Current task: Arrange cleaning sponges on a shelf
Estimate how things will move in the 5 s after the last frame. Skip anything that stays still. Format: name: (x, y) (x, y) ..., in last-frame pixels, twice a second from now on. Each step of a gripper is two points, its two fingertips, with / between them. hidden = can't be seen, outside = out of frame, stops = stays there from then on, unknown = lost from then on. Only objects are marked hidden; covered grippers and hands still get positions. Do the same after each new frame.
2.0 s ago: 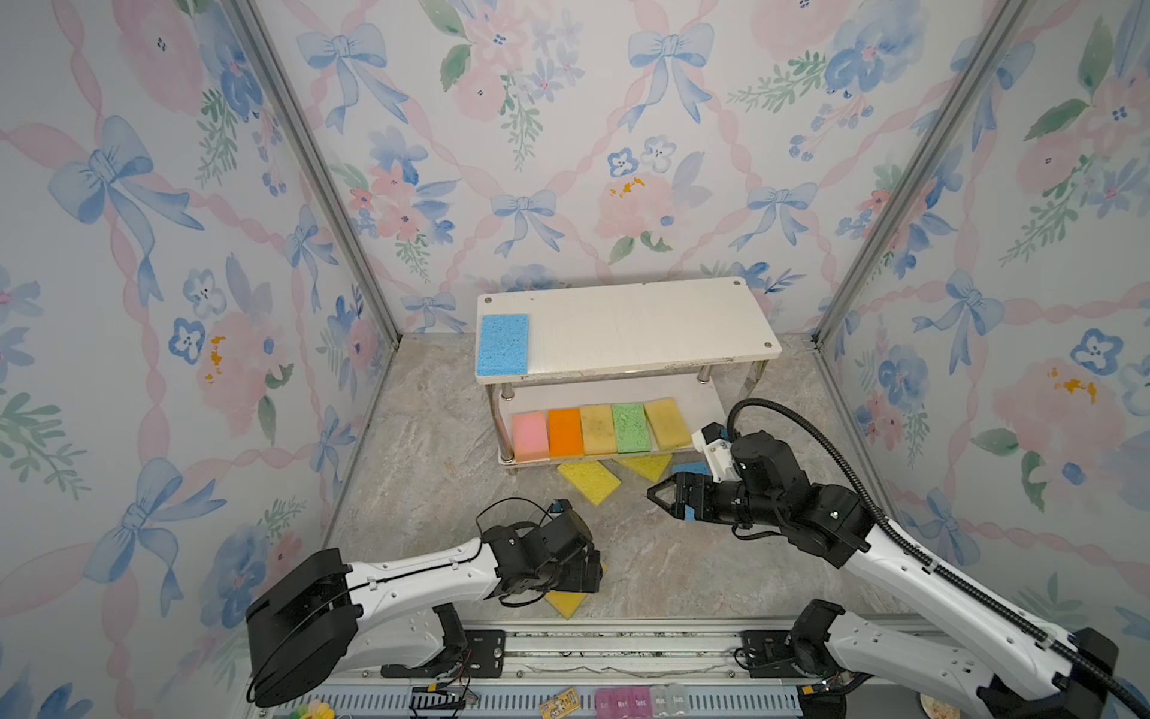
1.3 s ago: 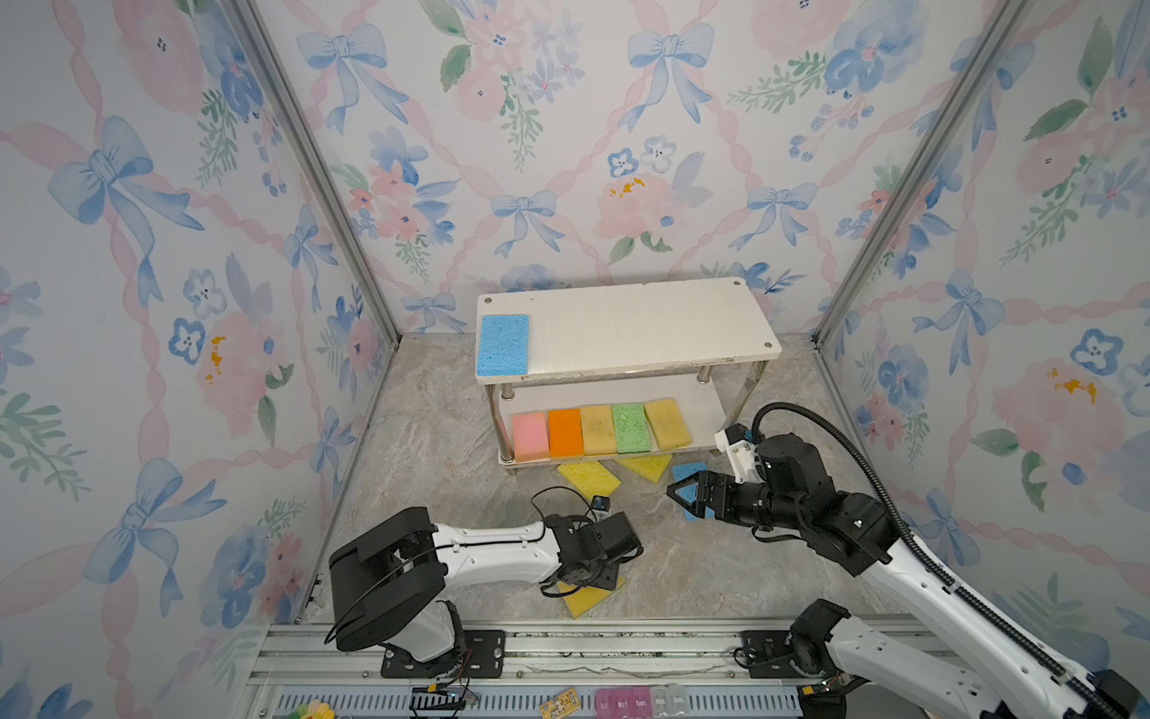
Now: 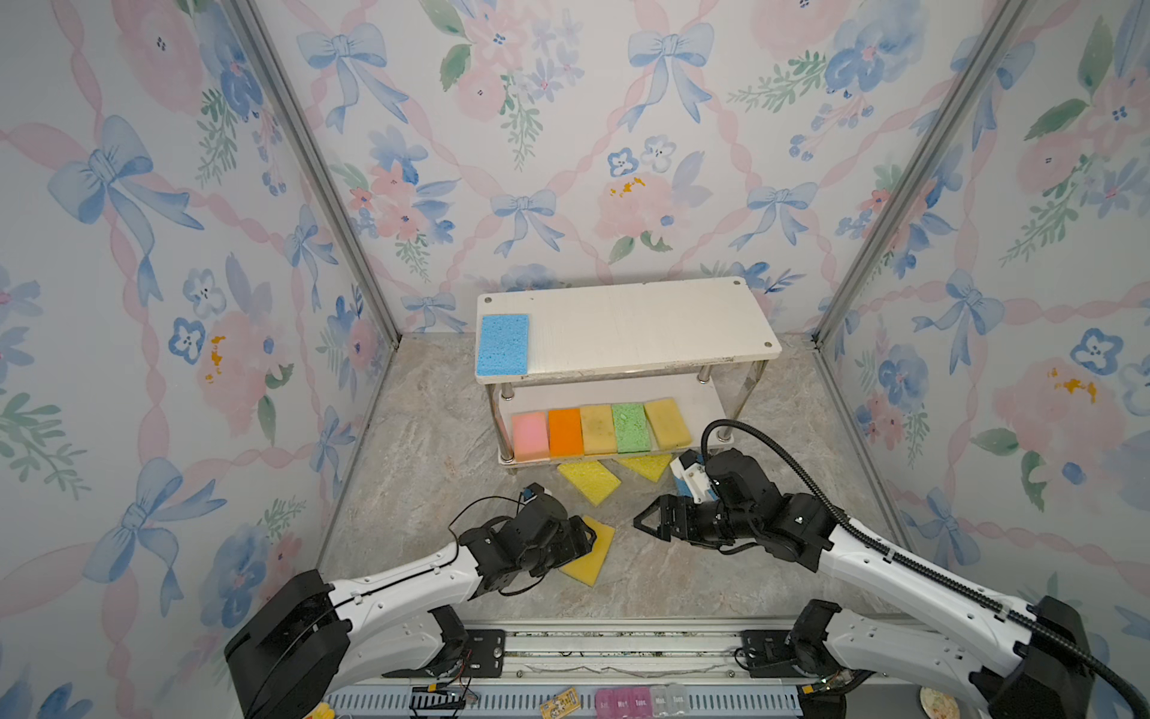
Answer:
golden yellow sponge: (586, 550) (596, 552) (602, 554) (601, 554) (596, 554) (595, 554) (595, 550) (600, 539) (613, 527) (607, 514) (602, 505)
robot's left gripper: (563, 552)/(595, 536) (585, 565)/(608, 551) (563, 548)/(584, 530) (557, 546)/(583, 526) (558, 541)/(590, 524) (557, 545)/(589, 529) (557, 545)/(587, 530) (571, 530)/(602, 522) (599, 506)/(606, 503) (592, 499)/(594, 498) (580, 492)/(582, 489)
robot's right gripper: (635, 524)/(666, 531) (628, 528)/(656, 535) (610, 556)/(633, 556) (608, 559)/(622, 559) (611, 555)/(612, 555) (604, 556)/(618, 556) (606, 558)/(607, 558) (614, 526)/(614, 526) (632, 526)/(632, 525) (641, 504)/(658, 503) (636, 506)/(653, 507)

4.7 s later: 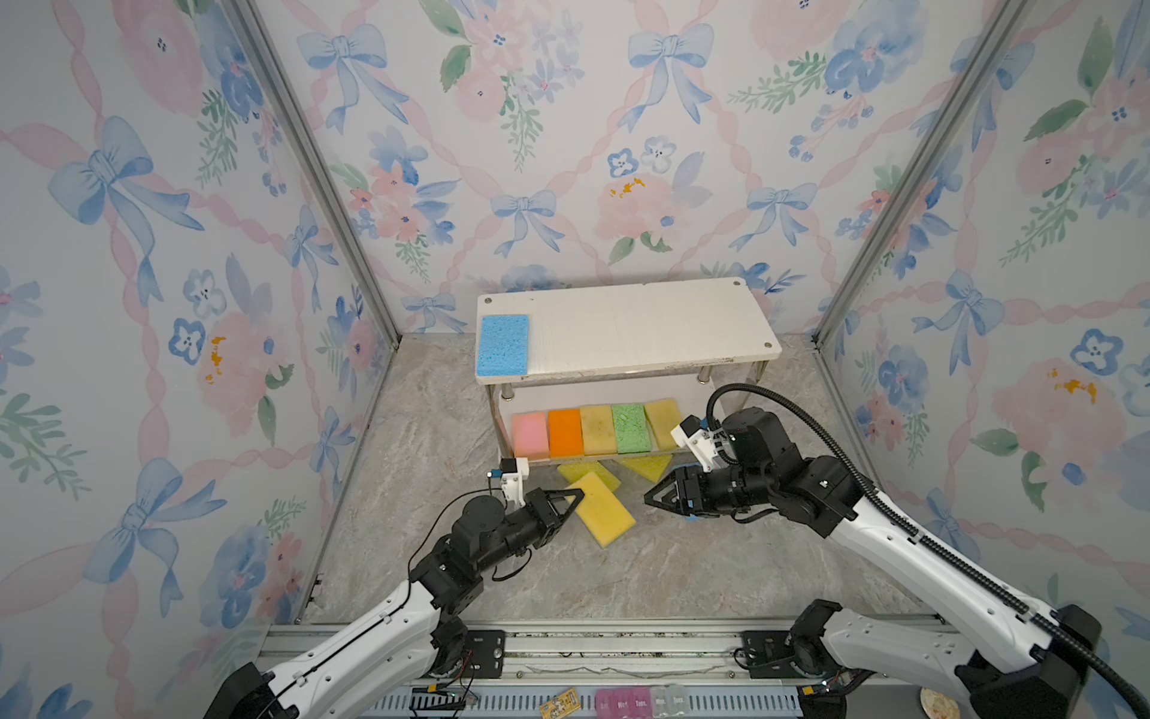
golden yellow sponge: (602, 509) (602, 503) (604, 500) (605, 498) (611, 495) (609, 439) (599, 348) (570, 331) (562, 333) (557, 343) (551, 342)
robot's left gripper: (580, 496)/(582, 493) (581, 492)/(582, 489) (584, 489)/(586, 486) (587, 484)/(589, 481) (589, 481)/(593, 473) (565, 478)/(582, 457) (548, 492)/(573, 471) (543, 502)/(569, 481) (538, 502)/(564, 481) stops
robot's right gripper: (646, 499)/(662, 501) (628, 509)/(644, 510) (622, 511)/(635, 512) (624, 511)/(631, 511) (632, 509)/(632, 509) (668, 485)/(668, 485) (631, 370)/(631, 370) (592, 356)/(593, 356) (581, 347)/(587, 351) (572, 341)/(585, 349) (561, 342)/(574, 351)

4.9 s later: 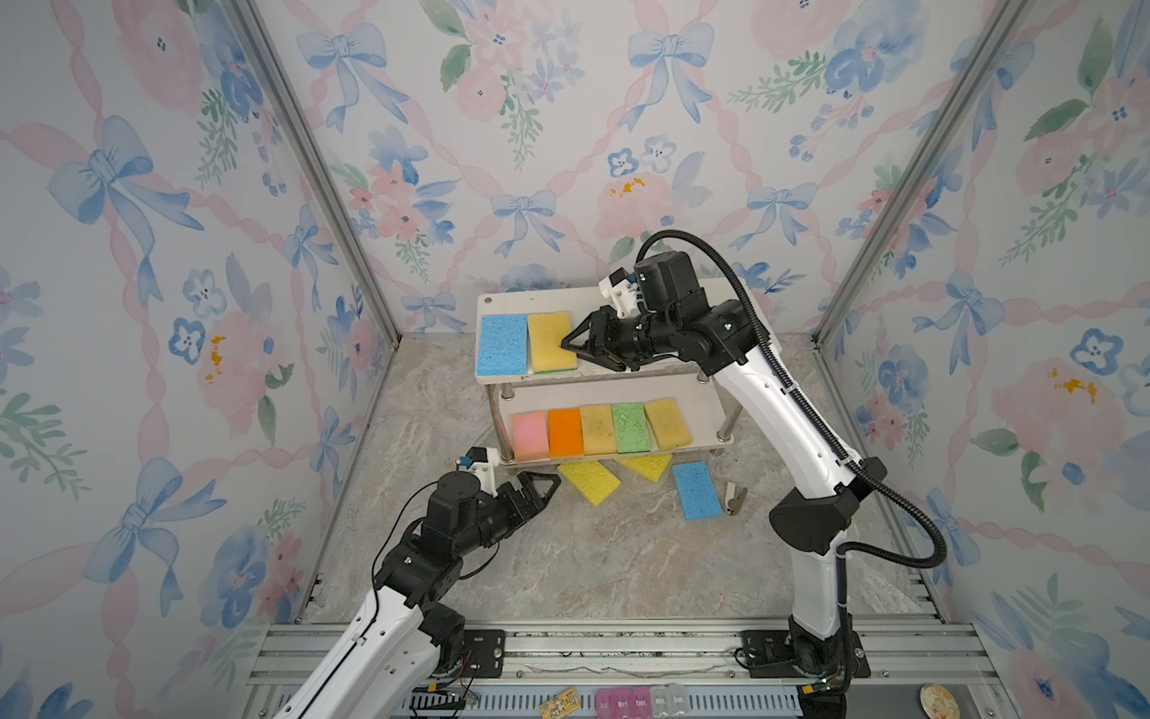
blue sponge: (695, 491) (695, 491) (695, 491) (695, 491) (695, 491) (695, 491) (695, 491) (694, 489) (692, 489) (690, 492) (665, 481)
robot's left gripper: (533, 501)/(558, 479) (532, 500)/(557, 479) (534, 498)/(562, 479) (559, 527)/(588, 511) (569, 530)/(597, 512) (569, 525)/(596, 506) (568, 522)/(596, 501) (562, 514)/(587, 492) (557, 519)/(580, 496) (583, 517)/(607, 495) (638, 496)/(659, 477)
robot's right gripper: (563, 342)/(577, 351) (558, 342)/(575, 352) (605, 349)/(628, 357) (729, 490)/(757, 502) (710, 497)/(733, 507) (708, 497)/(725, 521) (696, 496)/(709, 518) (690, 500)/(702, 518) (699, 512)/(699, 512) (704, 519)/(705, 519) (682, 505)/(683, 506)

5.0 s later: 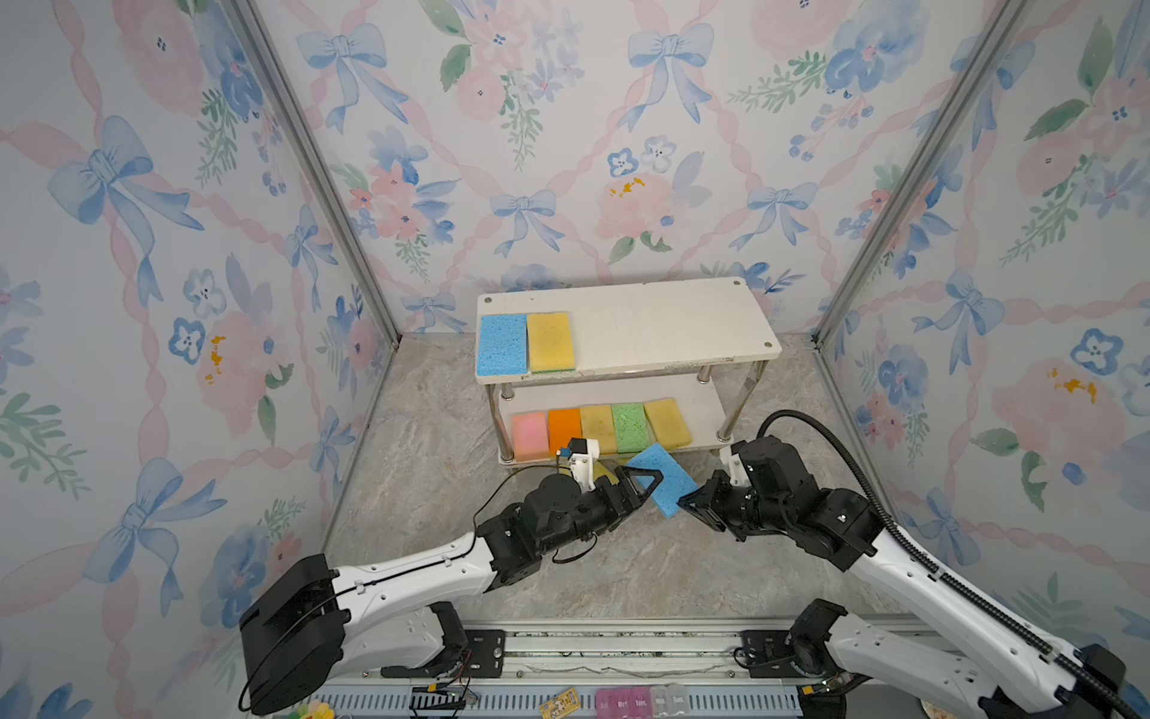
blue sponge: (663, 480) (636, 475) (624, 460) (624, 462) (624, 464) (624, 464) (622, 462) (622, 461) (622, 462) (622, 462) (633, 449)
robot's left gripper: (640, 495)/(661, 476) (636, 483)/(651, 469) (627, 464)/(628, 463) (627, 466)/(627, 465) (626, 466)/(627, 465) (627, 468)/(628, 467) (624, 464)/(625, 463) (624, 464)/(625, 463) (624, 464)/(625, 463) (624, 464)/(625, 463) (597, 465)/(610, 450)
robot's right gripper: (680, 503)/(680, 503) (656, 499)/(657, 500) (646, 484)/(664, 494) (656, 481)/(675, 483) (654, 484)/(668, 485) (652, 484)/(664, 485) (655, 478)/(670, 479) (651, 474)/(665, 476) (649, 475)/(658, 477) (653, 476)/(653, 476) (673, 474)/(673, 474)

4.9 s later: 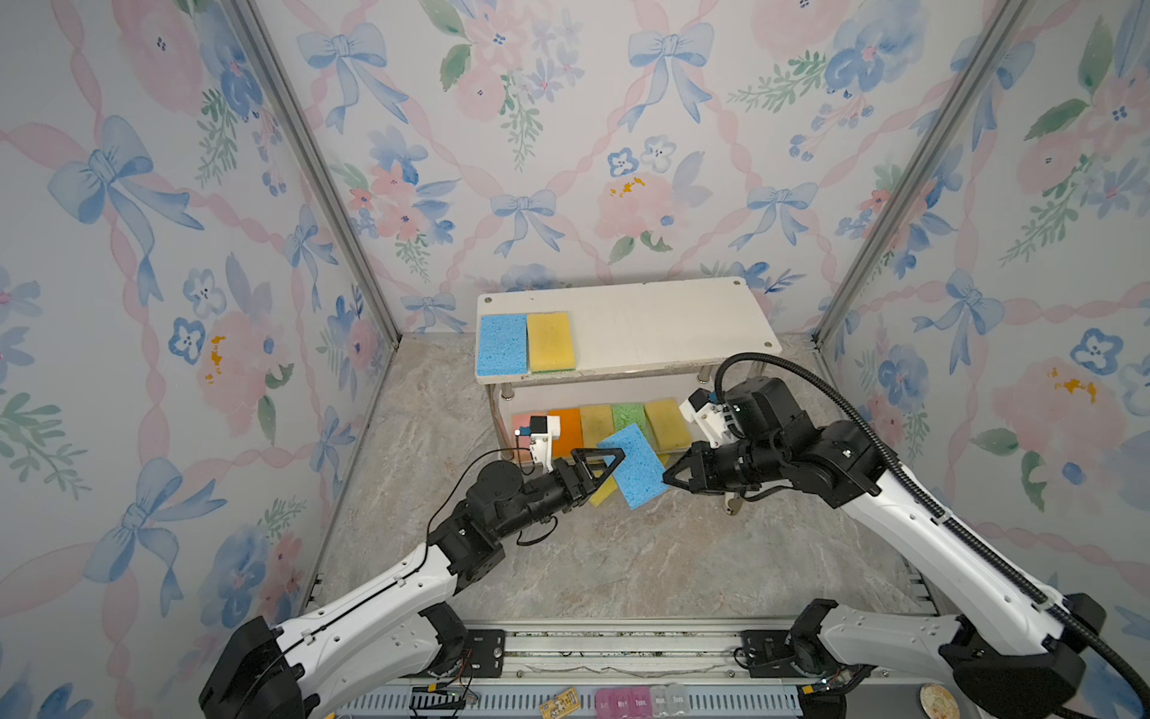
blue sponge: (634, 466) (628, 384) (615, 334) (599, 333) stops
robot's left gripper: (610, 467)/(623, 454) (542, 467)/(556, 446) (540, 475)/(559, 449) (533, 473)/(550, 447) (532, 473)/(549, 447) (532, 473)/(549, 448) (542, 481)/(561, 456) (551, 490)/(574, 465) (548, 494)/(570, 470) (541, 491)/(561, 464) (537, 488)/(556, 461)
robot's right gripper: (665, 478)/(666, 478) (693, 413)/(694, 413) (632, 346)/(633, 346) (620, 349)/(620, 349) (614, 348)/(623, 355) (620, 344)/(640, 359) (695, 423)/(720, 437) (688, 491)/(710, 512) (671, 477)/(686, 493) (661, 473)/(674, 486) (658, 484)/(669, 497)

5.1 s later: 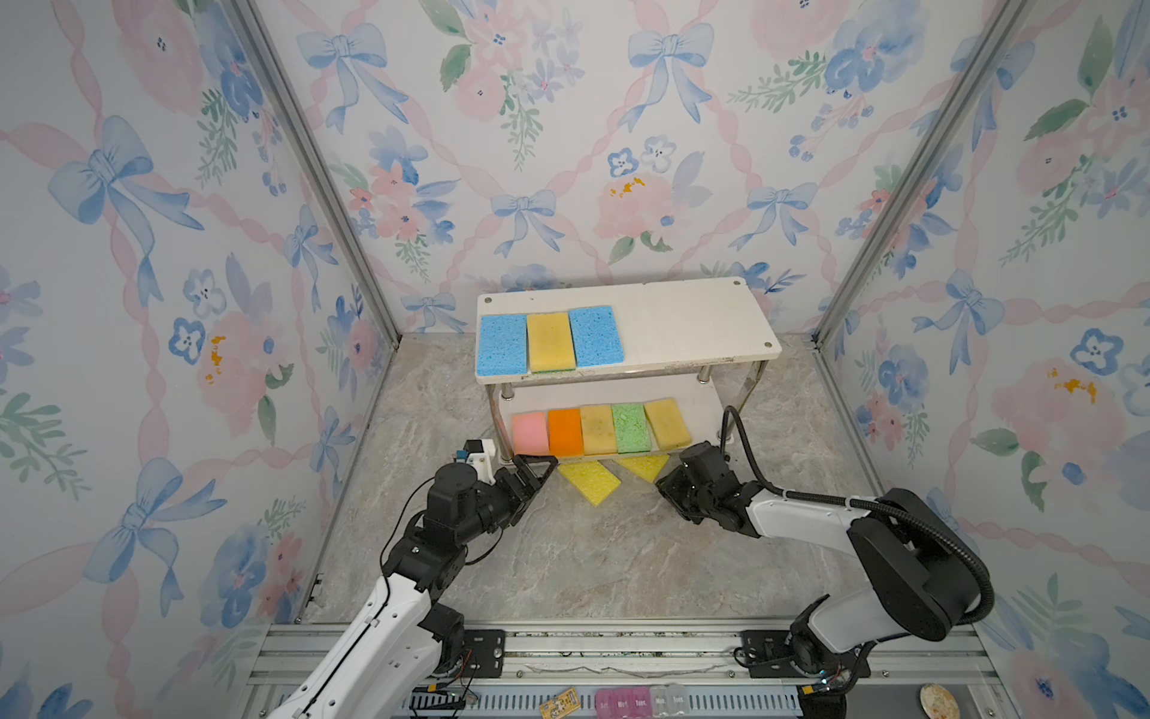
bright yellow porous sponge: (641, 460) (641, 460) (640, 460) (649, 473) (659, 485) (658, 486) (650, 478) (647, 479) (653, 492) (656, 500) (659, 502)
robot's left gripper: (537, 488)/(555, 461) (533, 491)/(551, 464) (528, 496)/(545, 467) (526, 498)/(545, 469) (556, 503)/(576, 481) (612, 490)/(629, 476) (632, 476)/(638, 471) (620, 463)/(621, 463) (639, 482)/(639, 482) stops
robot's right gripper: (657, 484)/(668, 496) (649, 475)/(660, 486) (648, 472)/(655, 480) (662, 485)/(663, 485) (690, 505)/(690, 505) (683, 502)/(684, 502) (680, 501)/(680, 501) (680, 489)/(704, 494) (675, 506)/(697, 498) stops

